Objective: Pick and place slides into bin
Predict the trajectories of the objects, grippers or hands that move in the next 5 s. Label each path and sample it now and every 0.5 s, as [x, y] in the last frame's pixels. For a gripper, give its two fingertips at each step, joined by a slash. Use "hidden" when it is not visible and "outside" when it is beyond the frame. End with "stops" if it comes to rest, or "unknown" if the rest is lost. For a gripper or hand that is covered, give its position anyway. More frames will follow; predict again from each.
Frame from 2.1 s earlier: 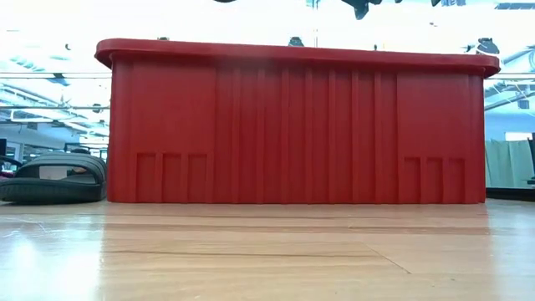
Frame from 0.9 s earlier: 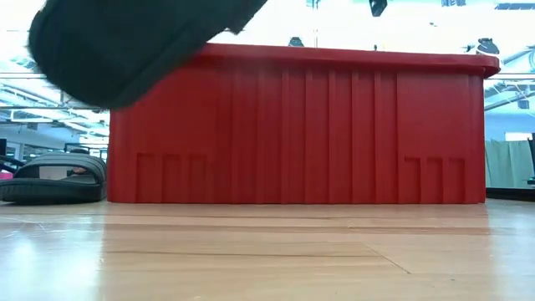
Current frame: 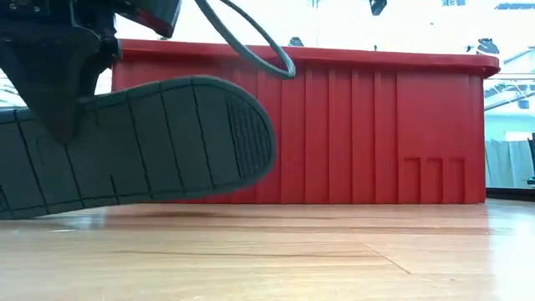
dark grey slide sandal: [104, 149] [111, 189] [130, 196] [150, 196] [172, 197] [198, 197] [213, 197] stops
left gripper: [64, 142]/[79, 134] [33, 92]/[44, 84] [19, 109]/[26, 101] [8, 144]/[12, 136] [12, 159]/[12, 151] [71, 97]/[74, 92] [108, 48]/[114, 45] [110, 30]/[117, 28] [108, 31]/[116, 27] [102, 30]/[110, 26] [96, 29]/[104, 26]
right gripper: [374, 15]/[379, 14] [374, 16]/[379, 15] [374, 16]/[379, 15] [374, 16]/[379, 15] [377, 15]/[382, 14] [394, 13]/[399, 12] [425, 17]/[430, 15] [457, 38]/[462, 36] [452, 73]/[454, 68] [436, 108]/[427, 97] [412, 138]/[410, 132]

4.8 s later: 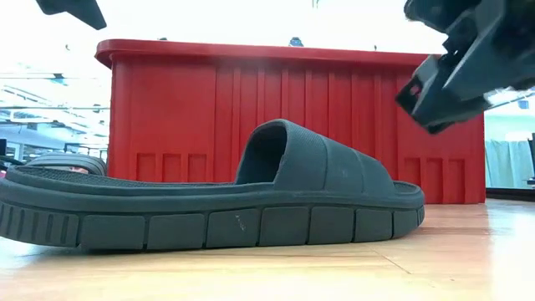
dark grey slide sandal: [213, 197] [210, 197] [209, 196] [209, 196] [205, 194] [198, 194] [227, 167] [303, 97] [378, 27] hidden hidden
left gripper: [98, 29]/[106, 26] [94, 29]/[102, 25] [90, 28]/[99, 25] [93, 28]/[101, 25] [95, 27]/[104, 23] [96, 25]/[105, 22] [96, 25]/[105, 22] [97, 26]/[106, 23] [98, 27]/[106, 23] [114, 35]/[122, 32] [130, 34]/[137, 31]
right gripper: [426, 129]/[411, 114] [389, 151]/[409, 159] [378, 166]/[408, 181] [372, 160]/[400, 182] [365, 158]/[391, 185] [358, 158]/[381, 181] [371, 132]/[386, 147] [409, 72]/[422, 82] [448, 12]/[457, 17] outside outside

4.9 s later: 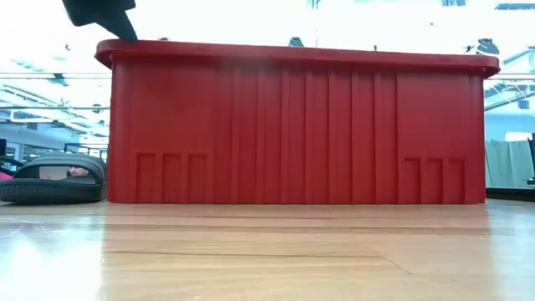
left gripper: [130, 43]/[137, 39] [130, 1]/[135, 0] outside outside outside outside outside outside outside outside outside
right gripper: outside [369, 0]/[374, 2] [388, 47]/[394, 50] [398, 78]/[406, 81] [393, 84]/[405, 86] [388, 91]/[403, 91] [389, 85]/[410, 85] [391, 78]/[417, 78] [379, 100]/[404, 100] [365, 123]/[388, 123] [365, 140]/[387, 140]

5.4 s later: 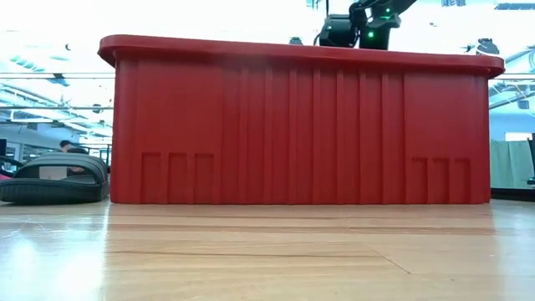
right gripper: [355, 137]/[377, 137] [353, 122]/[373, 122] [350, 132]/[369, 132] [347, 142]/[365, 142] [344, 152]/[361, 152] [340, 133]/[357, 135] [362, 137]/[378, 139] [373, 142]/[388, 144] [376, 143]/[391, 144] [370, 120]/[382, 122] [368, 93]/[376, 95]

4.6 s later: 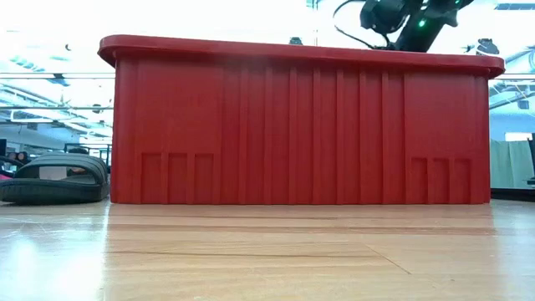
left gripper: outside outside [110, 30]/[114, 30] [66, 48]/[81, 42] [21, 67]/[48, 54] [26, 85]/[59, 69] [40, 98]/[72, 85] [47, 113]/[78, 103] [53, 129]/[84, 122] [69, 135]/[86, 125] [73, 147]/[84, 138]
right gripper: [368, 113]/[380, 115] [368, 88]/[374, 90] [361, 42]/[364, 37] [360, 36]/[363, 32] [359, 30]/[362, 27] [359, 29]/[362, 26] [359, 29]/[362, 25] [358, 27]/[361, 23] stops

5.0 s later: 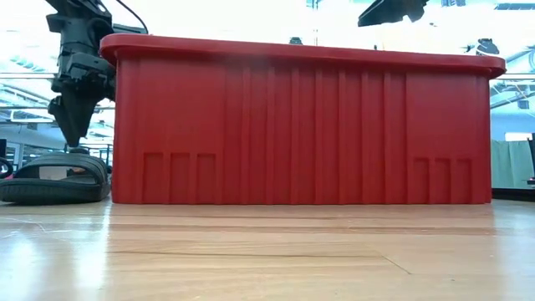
dark grey slide sandal: [53, 180] [53, 180] [52, 180] [50, 179] [48, 178] [53, 161] [70, 119] [102, 77] [109, 48] [143, 23] hidden
red plastic bin: [302, 124] [313, 123] [313, 123] [315, 122] stops
left gripper: [73, 147]/[84, 138] [74, 160]/[79, 156] [64, 157]/[70, 159] [61, 156]/[65, 158] [57, 155]/[60, 157] [60, 131]/[64, 133] [71, 92]/[74, 94] [103, 56]/[99, 59] [117, 30]/[111, 34] [155, 9]/[149, 11] outside

